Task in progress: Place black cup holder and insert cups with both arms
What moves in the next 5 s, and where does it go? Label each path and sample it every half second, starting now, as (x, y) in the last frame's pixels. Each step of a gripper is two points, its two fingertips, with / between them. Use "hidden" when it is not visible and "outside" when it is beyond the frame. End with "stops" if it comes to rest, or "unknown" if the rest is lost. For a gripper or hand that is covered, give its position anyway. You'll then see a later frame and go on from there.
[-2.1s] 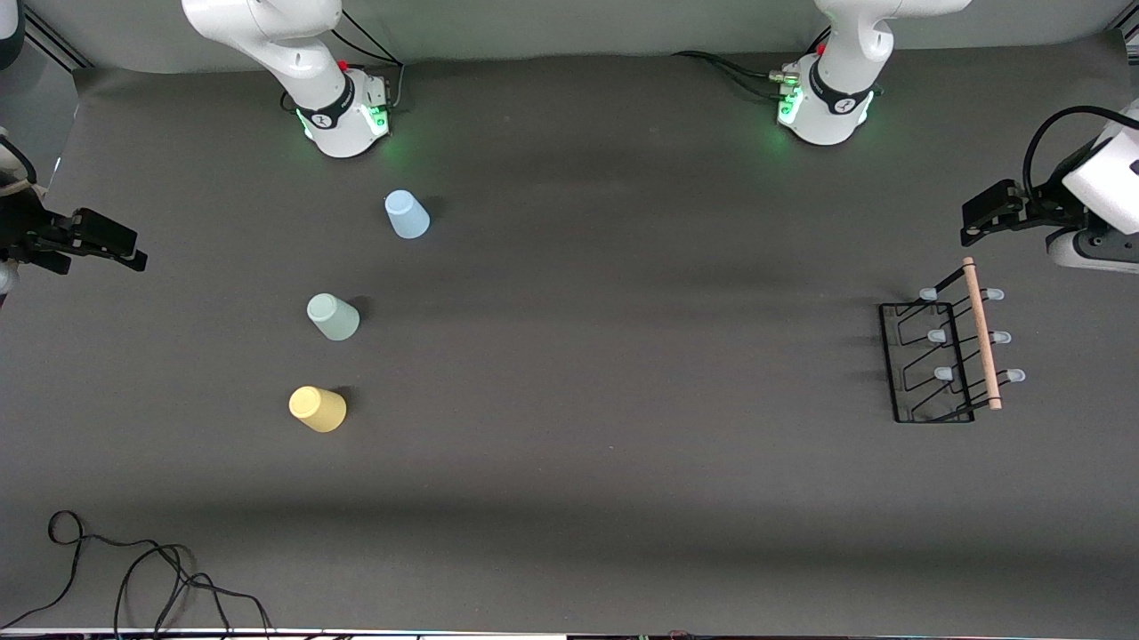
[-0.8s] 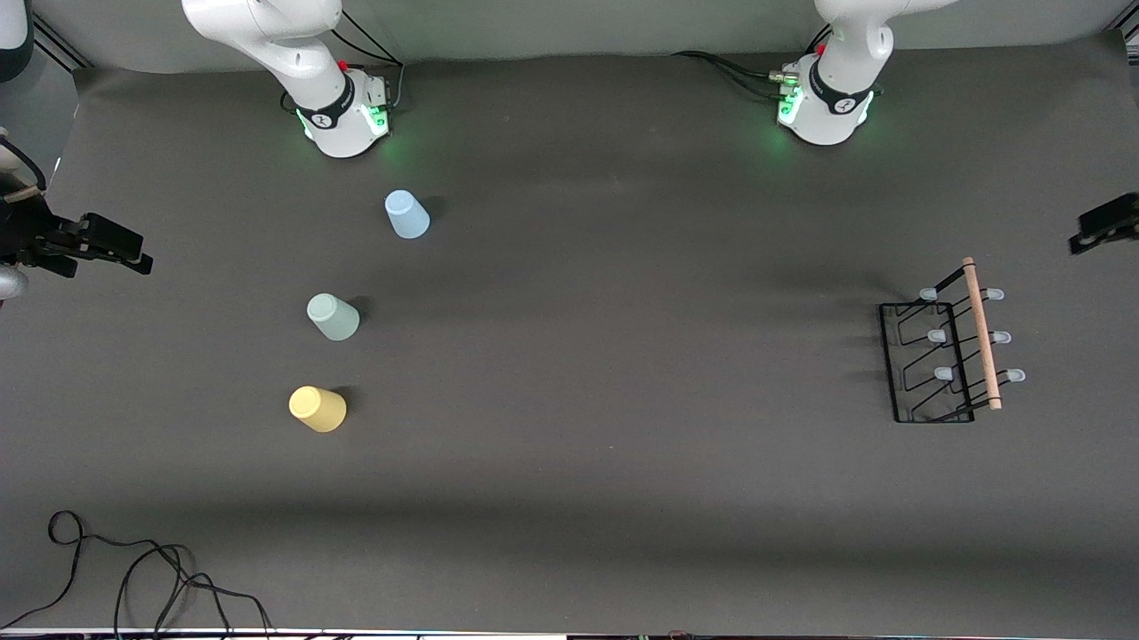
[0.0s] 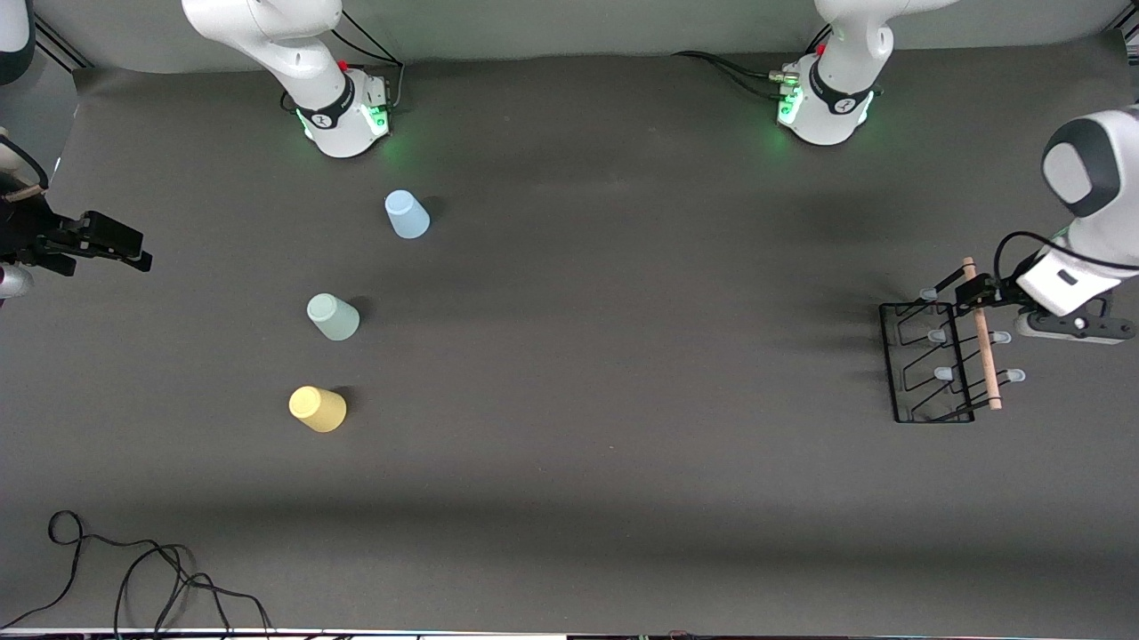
black wire cup holder with wooden handle: (943, 350) (943, 351) (947, 350) (952, 344) (946, 337) (877, 331) (723, 327) (580, 324) (576, 326) (572, 328) (568, 331)
robot's left gripper: (962, 310)/(1020, 315) (953, 321)/(1002, 325) (972, 326)/(982, 326) (1001, 313)/(1012, 314) (1029, 298)/(1040, 299) (870, 300)/(881, 301) (658, 296)/(668, 296) (571, 282)/(581, 282) (560, 295)/(569, 295) (556, 302)/(570, 302) (539, 291)/(597, 291)
robot's right gripper: (76, 269)/(147, 265) (81, 268)/(151, 264) (82, 269)/(152, 263) (95, 272)/(165, 264) (92, 272)/(162, 265) (81, 270)/(153, 264) (87, 272)/(159, 266) (93, 272)/(163, 266) (106, 280)/(175, 275) (152, 294)/(213, 288) (218, 301)/(271, 294)

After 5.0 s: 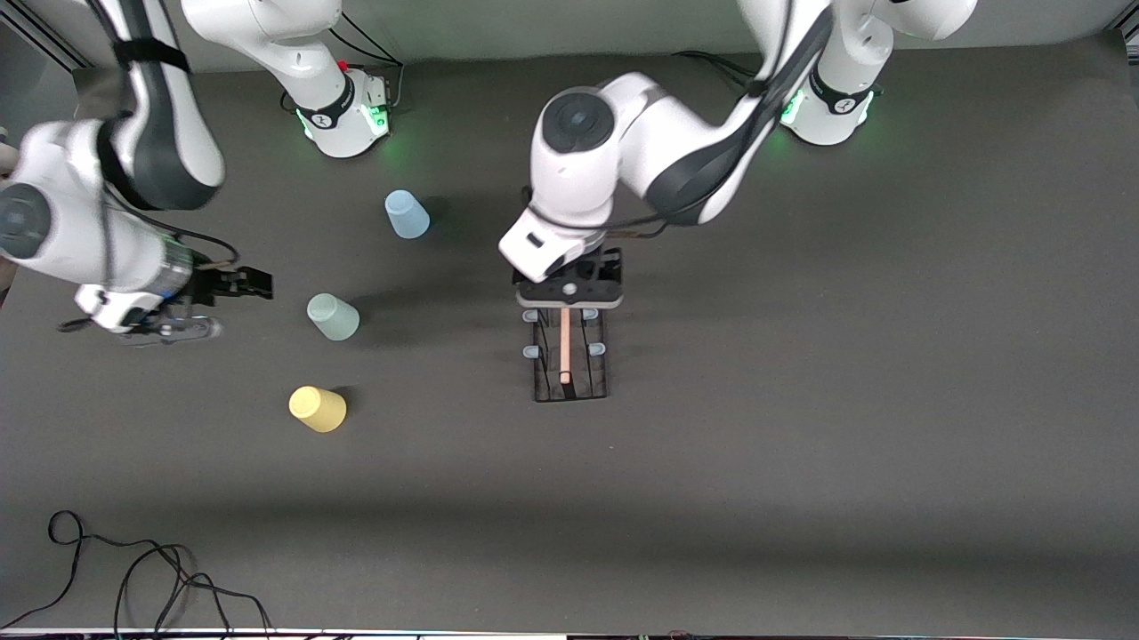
pale green cup: (333, 316) (333, 316) (329, 318) (324, 319) (364, 324) (425, 328) (503, 298) (527, 273) (525, 281) (536, 283) (536, 285)
robot's left gripper: (538, 291)/(594, 292) (706, 301)/(775, 298) (941, 284)/(1019, 288) (983, 281)/(1062, 286) (985, 271)/(1064, 276) stops
robot's right gripper: (216, 300)/(269, 294) (266, 313)/(313, 308) (290, 312)/(334, 309) (304, 310)/(334, 309) (282, 318)/(314, 316) (397, 314)/(432, 321) (487, 278)/(522, 285) (506, 252)/(541, 258) (498, 264)/(534, 271) (469, 269)/(520, 280) (296, 317)/(349, 315)

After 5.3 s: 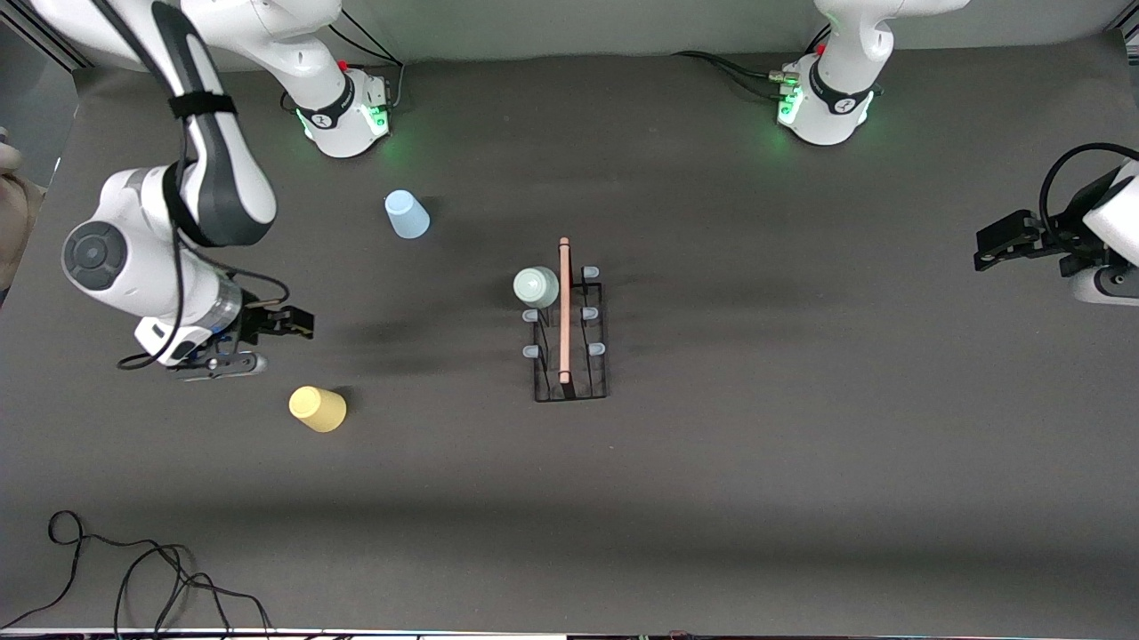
yellow cup: (317, 409) (317, 409) (317, 409) (311, 412) (339, 418) (437, 400) (494, 373) (519, 361) (532, 364) stops
robot's right gripper: (256, 340)/(307, 334) (246, 369)/(295, 362) (266, 397)/(314, 390) (287, 406)/(324, 401) (312, 414)/(344, 411) (416, 390)/(451, 393) (477, 356)/(511, 368) (504, 339)/(537, 354) (517, 344)/(549, 359) (509, 345)/(551, 364) (370, 351)/(422, 361)

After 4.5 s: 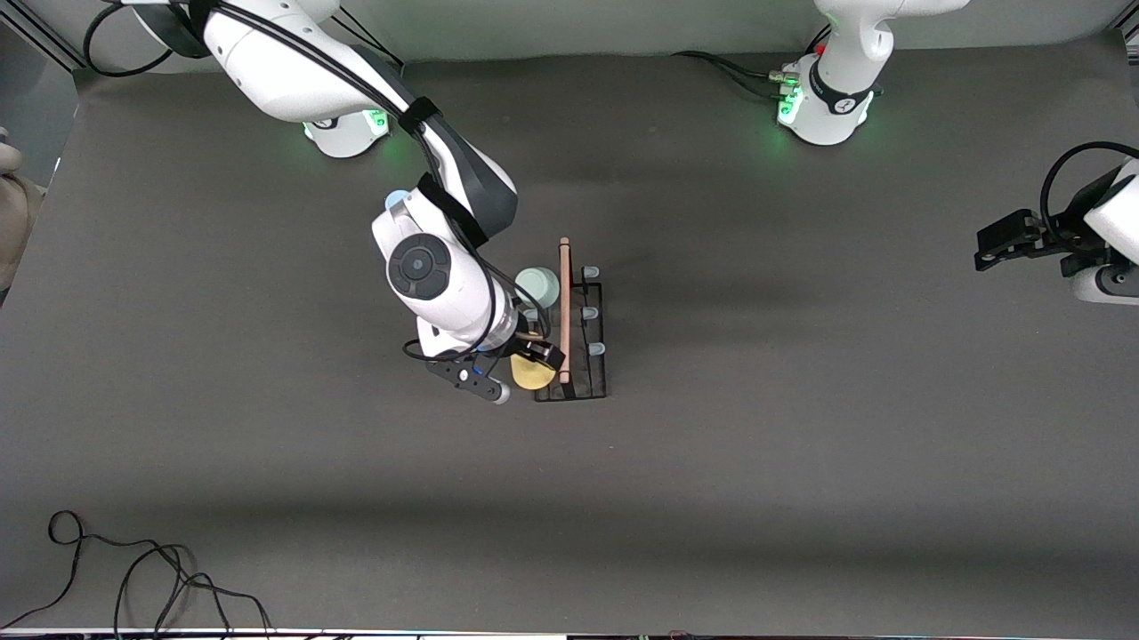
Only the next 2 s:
robot's right gripper: (509, 345)/(551, 364) (370, 351)/(422, 361) (235, 320)/(291, 315) (134, 274)/(201, 270) (104, 266)/(174, 262)

